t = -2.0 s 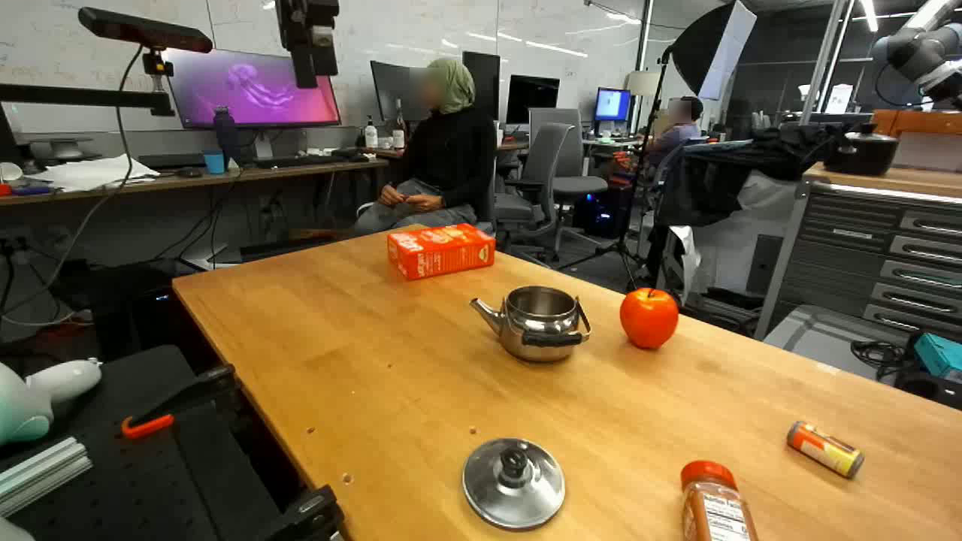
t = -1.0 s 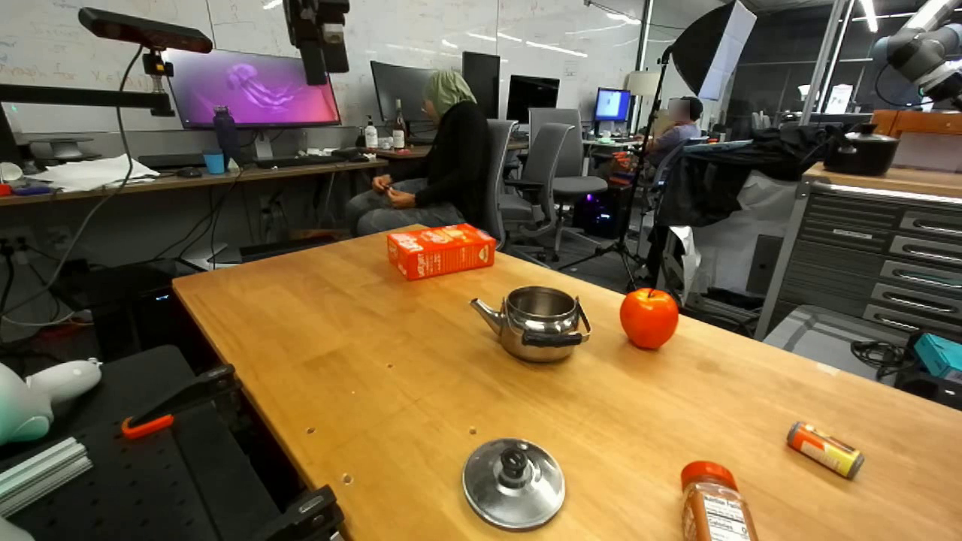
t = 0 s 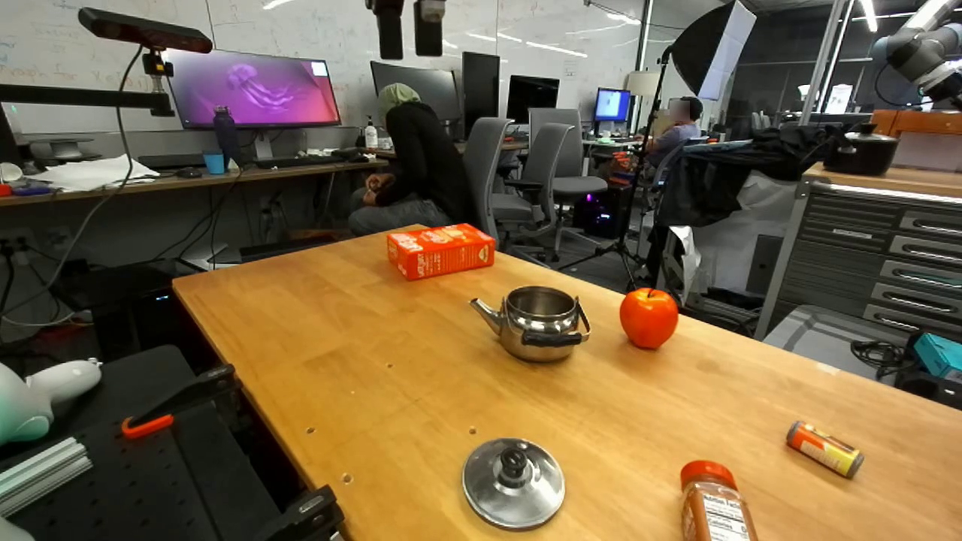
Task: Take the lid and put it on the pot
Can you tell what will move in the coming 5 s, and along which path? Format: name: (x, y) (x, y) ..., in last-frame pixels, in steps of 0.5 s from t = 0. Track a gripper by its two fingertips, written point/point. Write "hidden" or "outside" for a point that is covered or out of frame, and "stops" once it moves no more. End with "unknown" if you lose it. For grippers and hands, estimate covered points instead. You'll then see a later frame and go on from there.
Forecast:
gripper: (432, 54)/(396, 59) (492, 106)/(449, 100) (526, 186)/(481, 170) (536, 245)/(493, 221) (534, 320)/(493, 282) (534, 401)/(496, 348) (548, 454)/(502, 395) (554, 490)/(500, 428) (548, 489)/(493, 432) (540, 485)/(487, 431) (526, 484)/(496, 453)

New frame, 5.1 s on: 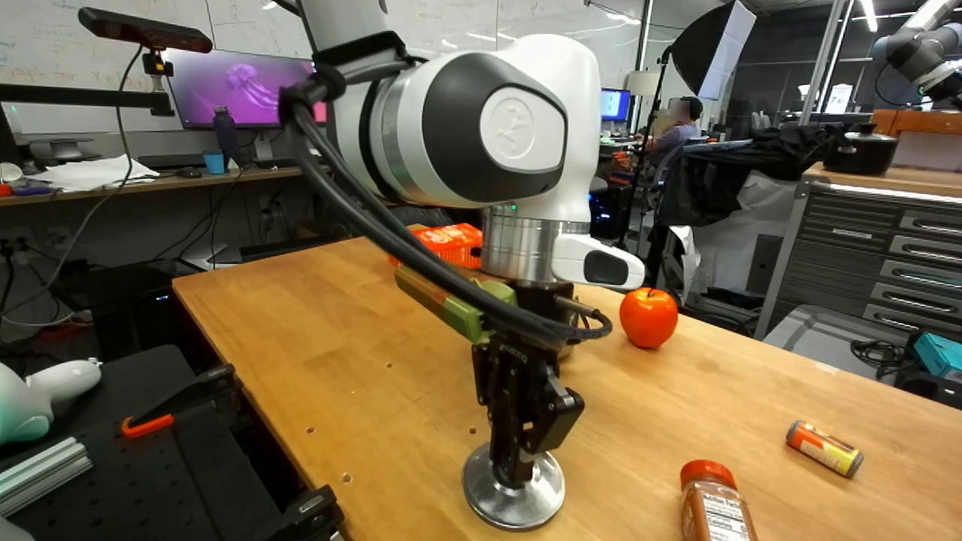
silver lid with black knob: (513, 481) (518, 476) (520, 441) (522, 377) (518, 314) (514, 264) (522, 236) (534, 234) (540, 249) (546, 265) (542, 276)
gripper: (521, 481)/(500, 458) (522, 475)/(506, 459) (525, 441)/(509, 427) (528, 376)/(512, 364) (527, 306)/(512, 298) (515, 257)/(501, 251) (526, 222)/(513, 218) (538, 229)/(526, 224) (542, 247)/(530, 242) (547, 261)/(536, 255) (558, 276)/(547, 271)

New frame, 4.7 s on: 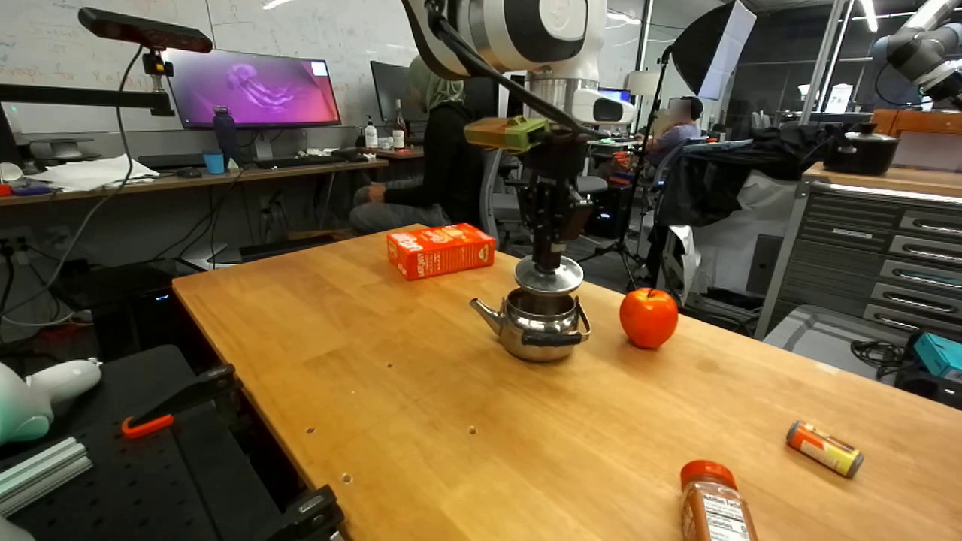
silver lid with black knob: (549, 272) (536, 280) (523, 285) (516, 281) (529, 271) (543, 276) (546, 282) stops
gripper: (552, 268)/(541, 263) (558, 279)/(547, 273) (520, 281)/(509, 276) (520, 277)/(509, 272) (532, 261)/(521, 257) (548, 272)/(537, 267) (550, 275)/(539, 270) stops

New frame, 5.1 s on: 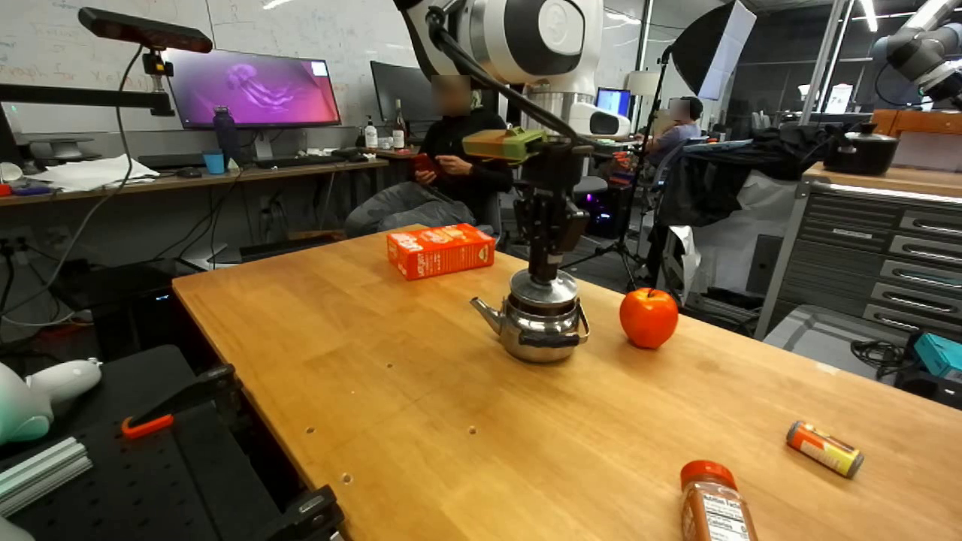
silver lid with black knob: (543, 286) (547, 283) (546, 287) (540, 292) (531, 297) stops
gripper: (549, 280)/(537, 274) (552, 278)/(541, 272) (550, 281)/(539, 276) (542, 291)/(531, 285) (535, 289)/(525, 283) (538, 297)/(527, 292) (544, 304)/(526, 297) (555, 287)/(518, 275) (537, 253)/(498, 243) (517, 240)/(475, 230) (502, 245)/(459, 234)

